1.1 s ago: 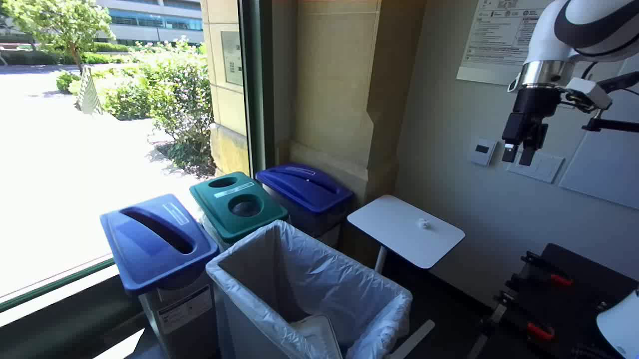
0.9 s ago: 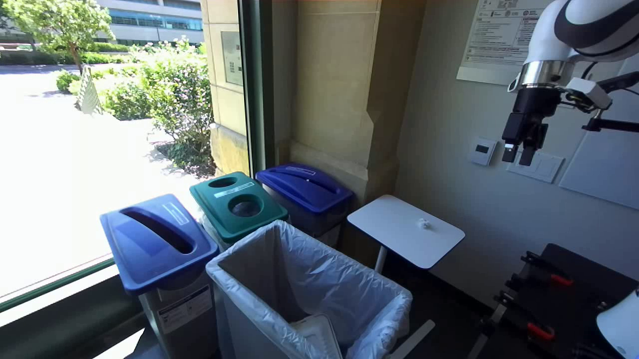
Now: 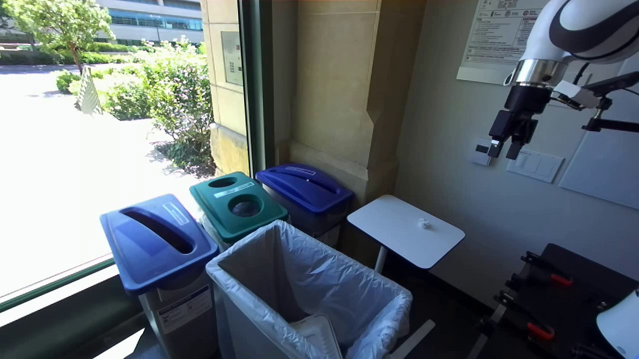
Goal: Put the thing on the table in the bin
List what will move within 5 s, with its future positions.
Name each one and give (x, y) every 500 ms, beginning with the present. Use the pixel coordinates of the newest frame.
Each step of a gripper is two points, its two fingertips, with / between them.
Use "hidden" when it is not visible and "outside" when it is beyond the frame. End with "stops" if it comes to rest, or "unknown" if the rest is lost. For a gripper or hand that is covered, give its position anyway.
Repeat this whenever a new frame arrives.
gripper: (508, 158)/(492, 157) (479, 152)/(458, 153) (479, 167)/(455, 169) (482, 171)/(458, 173) (478, 180)/(455, 182) (457, 200)/(434, 200) (445, 214)/(422, 213) (441, 215)/(420, 214) (435, 216)/(414, 214) (431, 218)/(412, 217) (426, 221)/(414, 221)

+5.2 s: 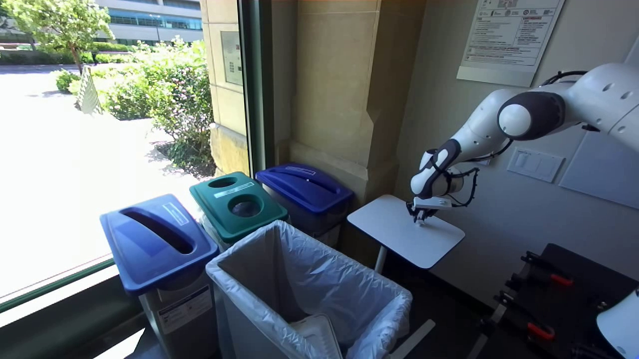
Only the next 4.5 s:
crumpled white paper: (420, 222) (409, 213) (392, 203) (367, 202) (347, 222) (336, 240) (332, 245) (323, 245) hidden hidden
gripper: (423, 221)/(416, 221) (415, 218)/(413, 218) (391, 200)/(390, 200) (367, 200)/(366, 200) (342, 222)/(342, 222) (330, 246)/(329, 246) (327, 245)/(326, 245) (316, 245)/(314, 251) (316, 234)/(310, 249) unknown

